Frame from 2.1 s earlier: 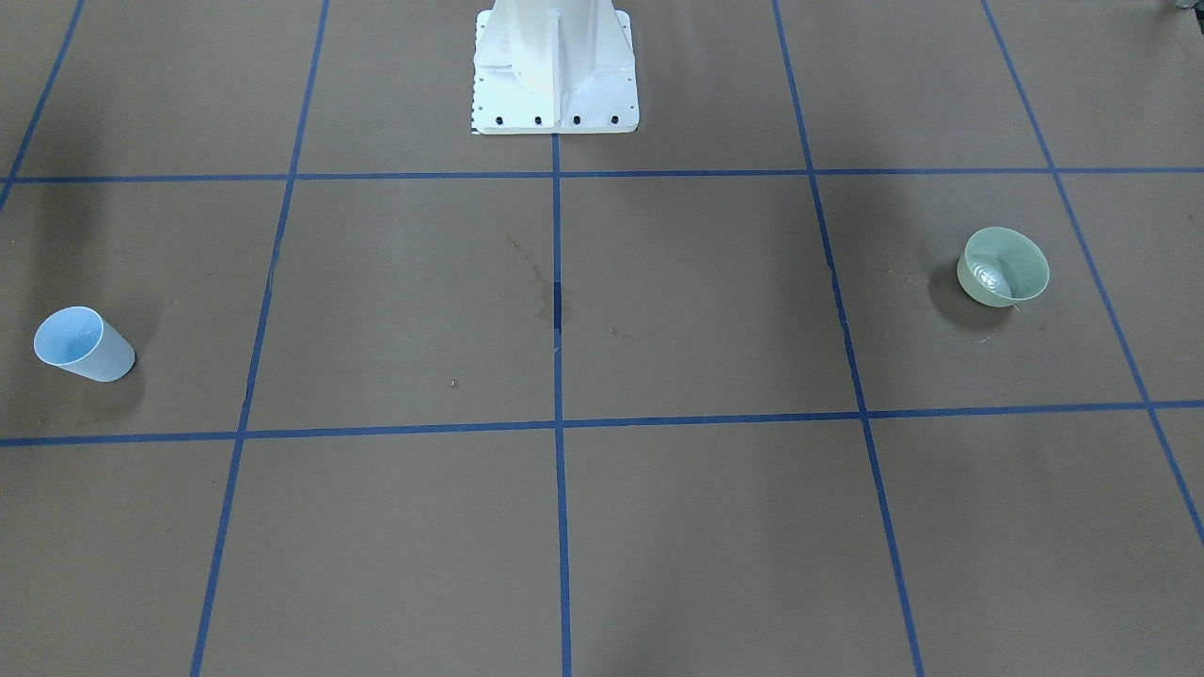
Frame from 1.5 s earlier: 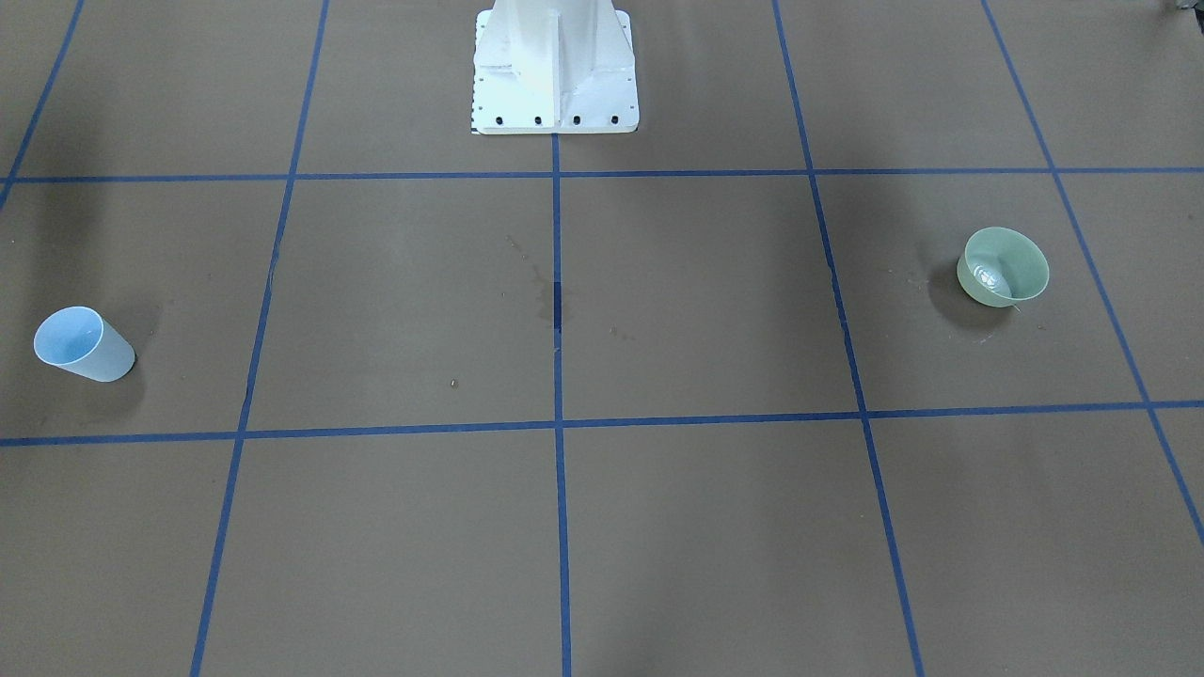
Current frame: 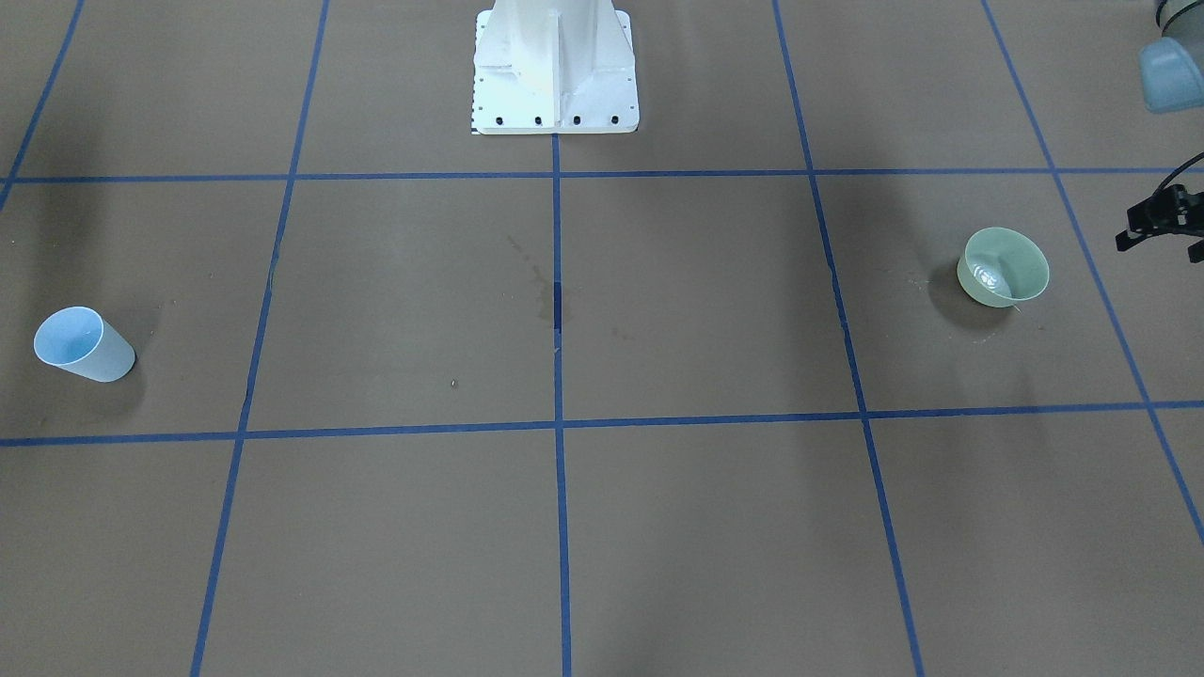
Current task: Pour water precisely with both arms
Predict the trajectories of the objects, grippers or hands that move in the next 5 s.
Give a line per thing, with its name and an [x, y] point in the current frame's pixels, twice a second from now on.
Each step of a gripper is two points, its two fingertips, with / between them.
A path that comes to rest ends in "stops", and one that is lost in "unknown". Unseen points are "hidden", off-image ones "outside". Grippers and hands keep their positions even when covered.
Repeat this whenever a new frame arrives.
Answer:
pale green bowl: [1003, 267] [999, 266] [995, 266] [992, 265] [855, 272] [712, 280] [601, 284] [553, 285] stops
robot's left gripper: [1166, 268]/[1102, 257] [1113, 288]/[1056, 279] [1073, 288]/[1020, 277] [1027, 285]/[1010, 281] [965, 297]/[964, 296] [785, 300]/[783, 300] [611, 290]/[609, 290] [586, 290]/[584, 289] [589, 290]/[581, 289] [605, 287]/[561, 282] [641, 280]/[578, 272]

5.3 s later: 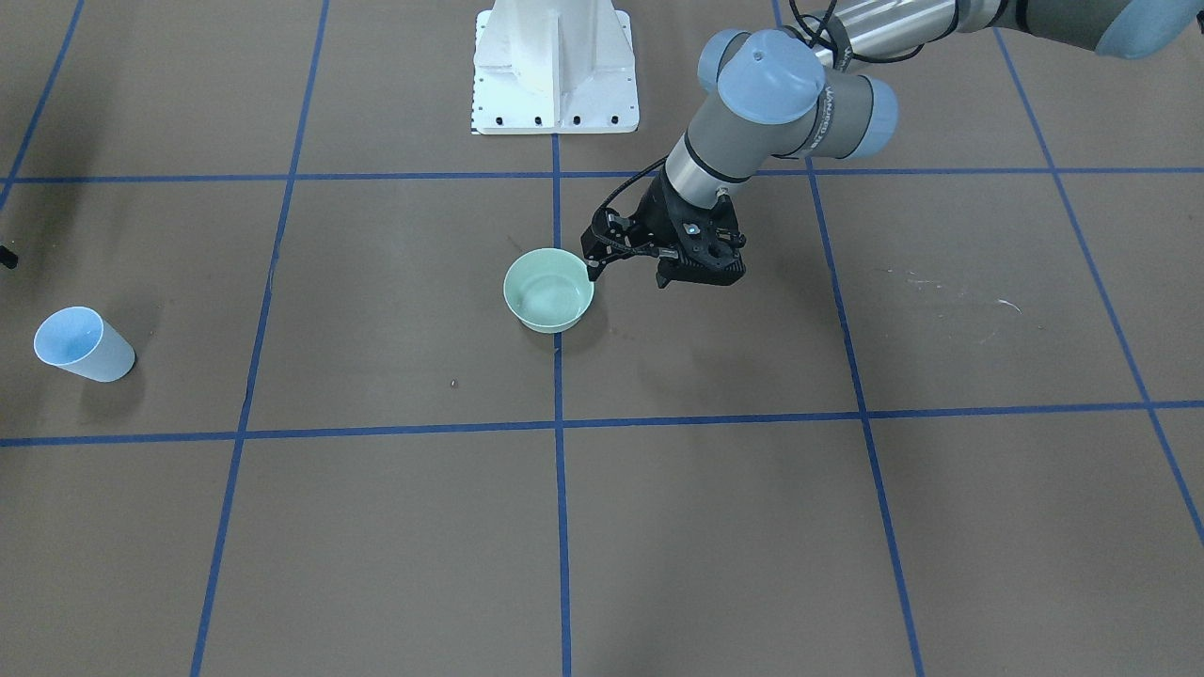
robot's left gripper: [654, 284]/[591, 276] [666, 292]/[602, 286] [673, 297]/[608, 291] [675, 297]/[611, 291] [676, 295]/[611, 290] [681, 297]/[616, 292] [685, 298]/[620, 294] stops
robot's right gripper: outside [50, 272]/outside [68, 280]/outside [73, 286]/[3, 321] [88, 296]/[22, 330] [110, 305]/[45, 339] [111, 313]/[46, 346] [110, 314]/[45, 347] [109, 320]/[44, 352] [117, 326]/[51, 359] [117, 330]/[52, 362]

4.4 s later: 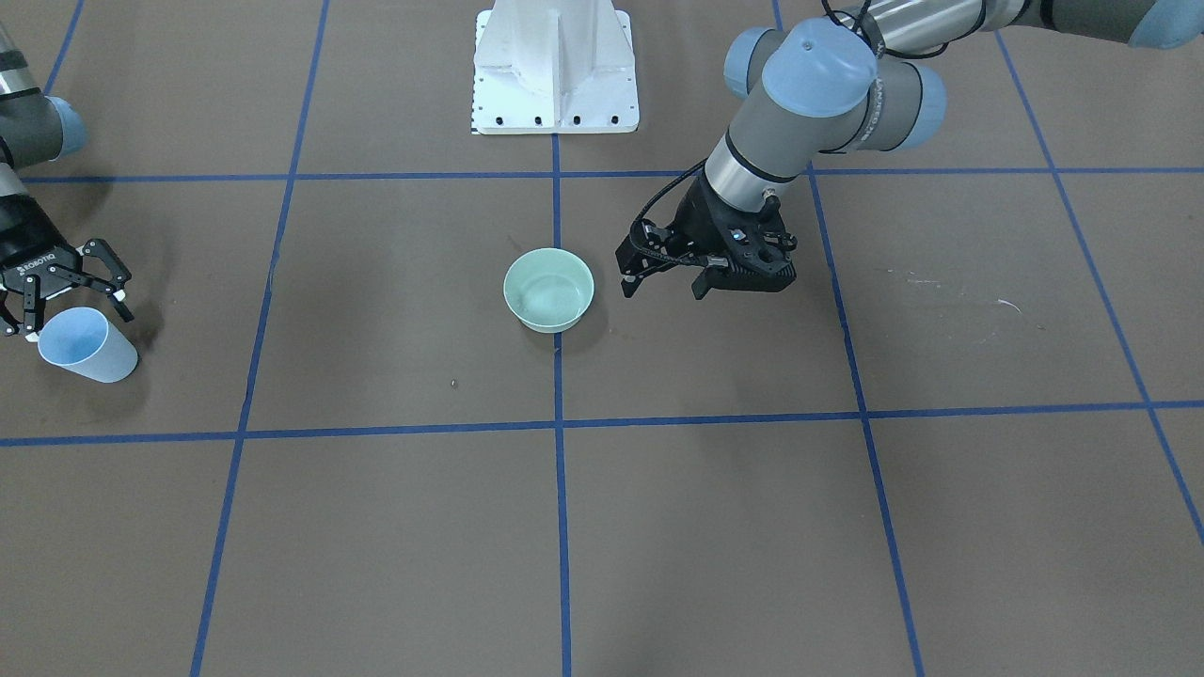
light blue cup: [87, 344] [87, 345] [88, 346] [89, 347] [91, 347] [107, 348] [132, 348] [157, 348] [225, 326] [329, 287] [429, 251]
robot's left gripper: [692, 296]/[627, 293] [692, 296]/[627, 293] [693, 296]/[627, 293] [693, 297]/[628, 293] [693, 297]/[628, 293] [693, 296]/[628, 293] [693, 294]/[627, 290] [702, 290]/[636, 286] [749, 307]/[684, 303] [844, 330]/[777, 323] [914, 352]/[845, 344]
robot's right gripper: [117, 325]/[51, 358] [117, 329]/[52, 361] [118, 337]/[54, 368] [118, 341]/[54, 371] [121, 345]/[59, 374] [120, 350]/[65, 376] [149, 360]/[95, 388] [183, 354]/[131, 384] [245, 332]/[195, 364] [376, 281]/[332, 313] [481, 237]/[441, 264]

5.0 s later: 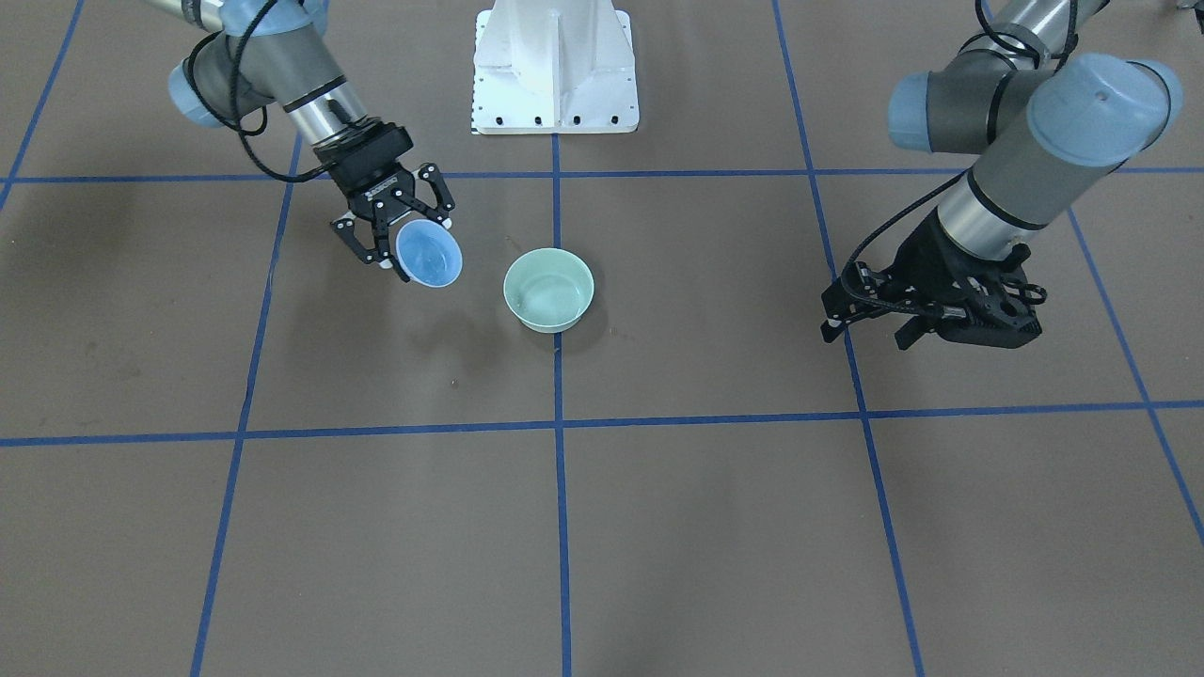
light blue cup: [427, 252] [484, 234] [509, 228] [512, 229] [512, 238] [510, 236] [512, 236] [515, 237] [517, 239] [405, 258] [290, 278]
robot's left gripper: [913, 352]/[844, 344] [928, 353]/[860, 345] [968, 347]/[901, 338] [985, 344]/[919, 335] stops
robot's right gripper: [479, 238]/[438, 265] [514, 224]/[476, 248] [516, 219]/[481, 243] [516, 224]/[481, 248] [514, 231]/[481, 256] [508, 226]/[477, 252] [502, 224]/[471, 250] [514, 228]/[481, 254] [526, 231]/[488, 258] [477, 223]/[429, 250] [350, 265]/[293, 292]

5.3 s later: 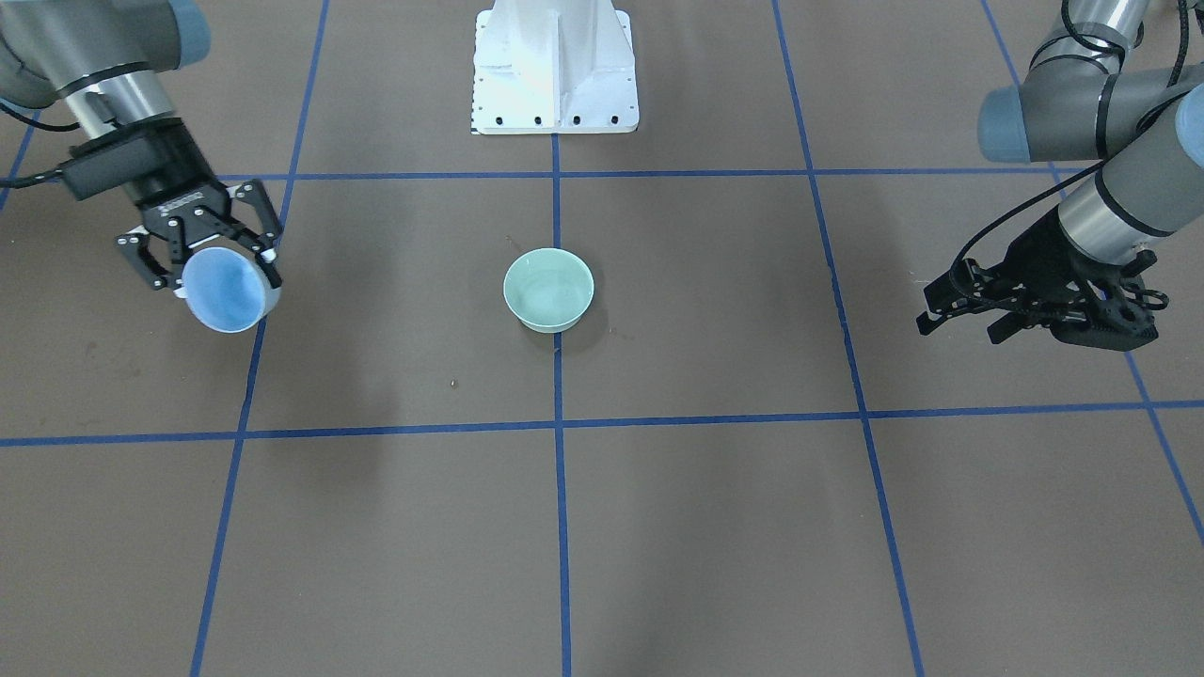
light blue cup: [229, 288] [145, 307] [61, 327] [66, 326] [95, 319] [106, 316] [103, 316] [98, 314] [93, 312] stops
robot's right gripper: [260, 292]/[201, 318] [112, 327]/[53, 349] [58, 340]/[2, 361] [130, 327]/[75, 350] [136, 321]/[82, 346] [132, 323]/[79, 347] [128, 321]/[75, 345] [122, 319]/[69, 343] [118, 316]/[66, 341] [116, 311]/[62, 337] [116, 307]/[59, 334]

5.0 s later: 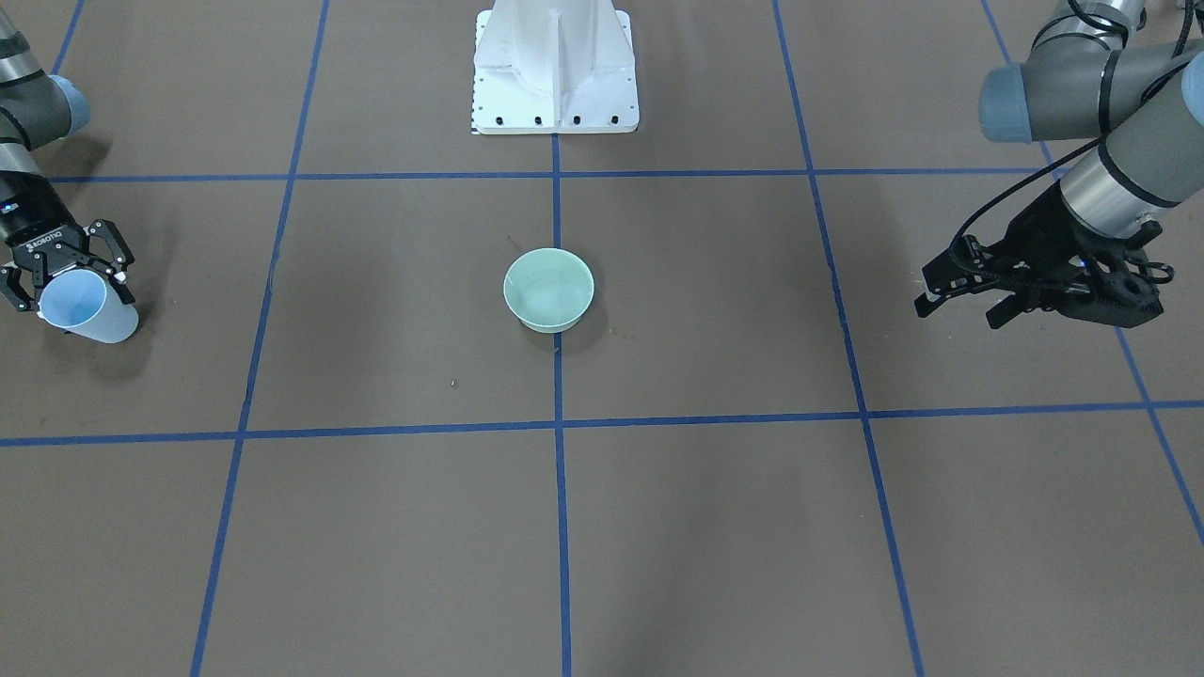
robot's left gripper: [986, 324]/[919, 312] [986, 324]/[919, 312] [985, 320]/[918, 308] [985, 310]/[917, 299] [985, 310]/[917, 299] [956, 305]/[890, 299] [785, 285]/[720, 282] [681, 295]/[616, 294] [637, 285]/[575, 283] [614, 282]/[560, 282] [587, 286]/[583, 286]
robot's right gripper: [116, 307]/[59, 334] [111, 302]/[51, 331] [104, 290]/[35, 324] [98, 278]/[30, 313] [66, 238]/outside [16, 209]/outside outside outside outside outside outside

